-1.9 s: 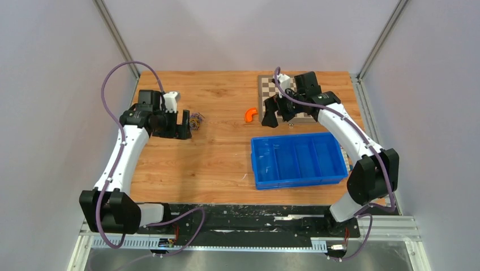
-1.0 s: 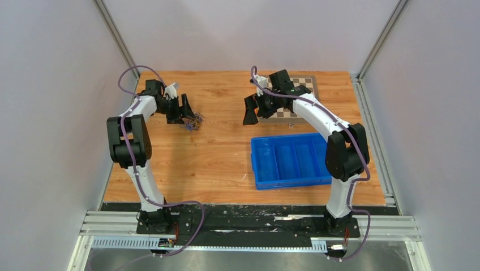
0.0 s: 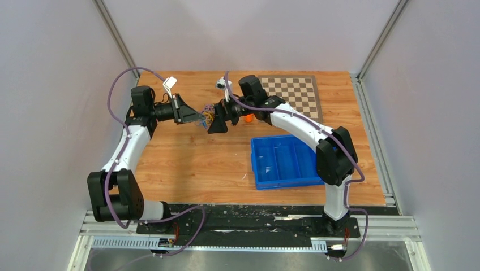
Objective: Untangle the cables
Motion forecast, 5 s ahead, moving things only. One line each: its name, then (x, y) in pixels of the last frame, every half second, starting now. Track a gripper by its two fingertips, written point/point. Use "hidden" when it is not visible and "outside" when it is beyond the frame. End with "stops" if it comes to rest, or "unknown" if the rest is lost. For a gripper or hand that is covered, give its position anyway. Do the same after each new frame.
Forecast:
yellow cable: (209, 116) (214, 117) (232, 115) (217, 123) (199, 121) (181, 119) (168, 116) (182, 127) (195, 132) (196, 133) (209, 121)
pink cable: (208, 117) (209, 118) (206, 116) (211, 129) (207, 128) (203, 126) (195, 123) (194, 140) (200, 149) (201, 149) (215, 140)
light blue cable: (207, 118) (212, 118) (228, 117) (213, 127) (216, 126) (218, 125) (221, 123) (207, 145) (204, 156) (205, 155) (226, 145)
purplish blue cable: (207, 118) (212, 118) (228, 117) (213, 127) (217, 126) (220, 125) (225, 123) (210, 147) (206, 159) (206, 157) (228, 148)
black cable: (209, 116) (215, 115) (234, 114) (219, 121) (206, 121) (194, 121) (186, 119) (193, 134) (202, 141) (202, 139) (215, 129)
robot's left gripper: (205, 117)/(205, 117) (199, 118)/(199, 118) (161, 113)/(161, 113) (170, 132)/(182, 130) (198, 134)/(202, 134) (172, 121)/(172, 121) (137, 111)/(137, 111) (166, 116)/(166, 116) (184, 119)/(184, 119) (185, 117)/(187, 116) (186, 132)/(193, 131)
robot's right gripper: (210, 130)/(218, 121) (223, 124)/(224, 123) (243, 123)/(243, 123) (227, 127)/(227, 127) (211, 136)/(211, 135) (226, 134)/(227, 134) (237, 128)/(238, 127) (229, 135)/(238, 124) (203, 138)/(209, 126) (202, 134)/(202, 134) (212, 123)/(213, 123)

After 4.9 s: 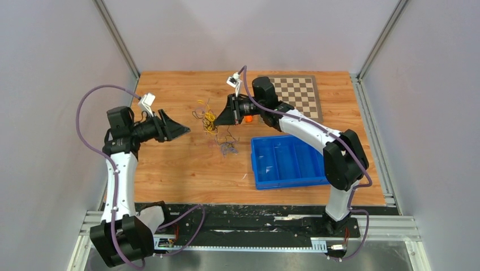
yellow cable: (209, 121) (207, 122) (220, 114) (228, 109) (218, 116) (233, 110) (254, 100) (262, 92) (263, 110) (251, 129) (238, 149)
pink cable: (215, 140) (215, 139) (212, 136) (202, 137) (189, 141) (199, 138) (214, 135) (207, 134) (148, 153) (172, 142) (203, 129)
light blue cable: (226, 145) (225, 147) (225, 140) (216, 136) (202, 142) (216, 140) (235, 135) (238, 133) (274, 125) (254, 134) (230, 143)
purplish blue cable: (228, 148) (226, 149) (226, 142) (216, 138) (201, 144) (215, 142) (234, 138) (237, 137) (275, 127) (254, 135) (230, 143)
black cable: (215, 128) (217, 132) (226, 124) (229, 117) (222, 120) (236, 111) (254, 102) (263, 91) (267, 110) (252, 128) (236, 147)
robot's left gripper: (183, 130)/(190, 129) (202, 131)/(205, 129) (191, 135)/(191, 135) (158, 144)/(158, 144) (143, 157)/(143, 157) (134, 165)/(134, 165) (130, 166)/(130, 166) (115, 176)/(115, 176) (126, 159)/(126, 159) (146, 106)/(146, 106) (181, 91)/(181, 91)
robot's right gripper: (213, 123)/(214, 123) (208, 125)/(208, 125) (230, 110)/(230, 110) (249, 95)/(249, 95) (253, 94)/(254, 94) (269, 77)/(269, 77) (284, 63)/(284, 63) (294, 50)/(294, 50) (263, 75)/(264, 75) (236, 87)/(236, 86) (233, 111)/(238, 97)

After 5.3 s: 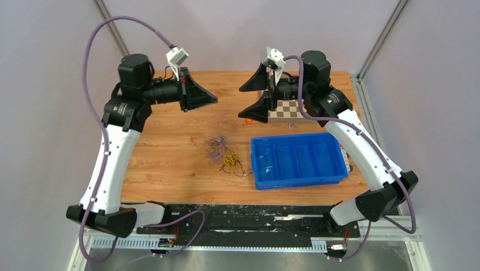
pink cable: (219, 122) (259, 139) (284, 146) (315, 141) (320, 141) (325, 147) (323, 151) (322, 152) (326, 153) (329, 155) (329, 157)
robot's left gripper: (218, 99)/(218, 99) (250, 99)/(250, 99) (243, 91)/(251, 103) (229, 101)/(243, 112) (227, 106)/(241, 116) (226, 111)/(240, 121) (226, 113)/(240, 123) (225, 117)/(239, 126) (224, 117)/(238, 126) (224, 118)/(238, 128) (221, 118)/(235, 127)
robot's right gripper: (238, 114)/(240, 90) (242, 124)/(242, 110) (284, 107)/(284, 107) (337, 111)/(337, 110) (346, 99)/(347, 99) (340, 122)/(341, 122) (336, 139)/(337, 138) (341, 136)/(342, 136) (349, 130)/(349, 130) (335, 144)/(335, 144) (329, 151)/(333, 149)

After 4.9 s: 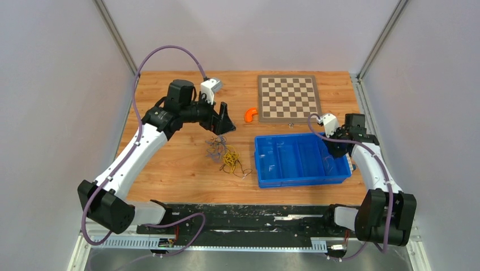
light blue cable: (217, 148) (217, 148) (217, 148) (217, 148) (217, 148) (207, 139) (182, 116) (156, 92) (157, 89) (206, 120) (241, 123)
robot's left gripper: (221, 119)/(235, 127) (211, 123)/(225, 128) (208, 136)/(215, 137) (216, 133)/(221, 137) (221, 136)/(224, 139) (218, 142)/(218, 142) (195, 114)/(195, 114) (130, 24)/(130, 24) (142, 38)/(142, 38) (198, 81)/(198, 81) (229, 89)/(229, 89)
robot's right gripper: (329, 152)/(333, 150) (321, 143)/(338, 132) (267, 142)/(275, 133) (242, 152)/(252, 144) (236, 157)/(248, 149) (225, 161)/(237, 152) (228, 158)/(230, 157) (227, 158)/(229, 157) (212, 152)/(224, 141) (236, 126)/(244, 101) (243, 124)/(244, 119)

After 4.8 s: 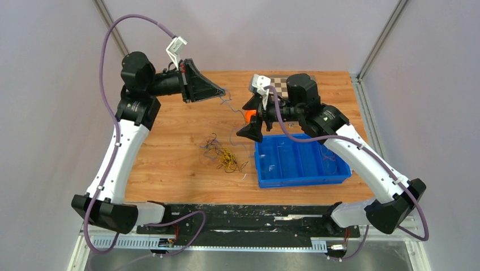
light blue cable: (238, 122) (249, 124) (263, 148) (269, 155) (270, 157) stops
robot's left gripper: (224, 91)/(224, 91) (234, 97)/(234, 97) (259, 132)/(263, 137) (233, 118)/(242, 125) (230, 130)/(239, 136) (230, 130)/(238, 136) (226, 129)/(236, 135) (209, 132)/(220, 134) (209, 139)/(214, 138) (214, 139)/(218, 139) (216, 135)/(216, 135)
robot's right gripper: (237, 133)/(243, 109) (260, 113)/(260, 112) (272, 138)/(272, 138) (280, 150)/(281, 149) (282, 150)/(283, 150) (282, 151)/(282, 151) (277, 160)/(277, 160) (265, 164)/(279, 153) (253, 151)/(265, 140) (230, 155)/(242, 145) (219, 155)/(230, 148)

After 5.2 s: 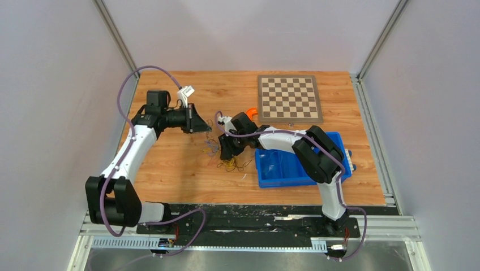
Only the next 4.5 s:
black cable: (221, 150) (194, 109) (152, 64) (158, 65) (181, 79) (200, 93) (206, 94) (211, 95) (206, 90) (221, 98)
robot's left gripper: (211, 128)/(211, 128) (169, 61)/(169, 61) (106, 5)/(106, 5) (94, 3)/(94, 3) (162, 43)/(162, 43) (192, 52)/(192, 52) (197, 60)/(197, 60) (198, 55)/(198, 55) (196, 52)/(196, 52) (211, 103)/(211, 103)
robot's right gripper: (222, 158)/(227, 154) (222, 156)/(225, 154) (221, 157)/(224, 154) (217, 162)/(227, 153) (213, 128)/(219, 106) (223, 121)/(229, 97) (234, 131)/(241, 104) (220, 118)/(226, 105) (216, 117)/(216, 117) (231, 85)/(232, 84)

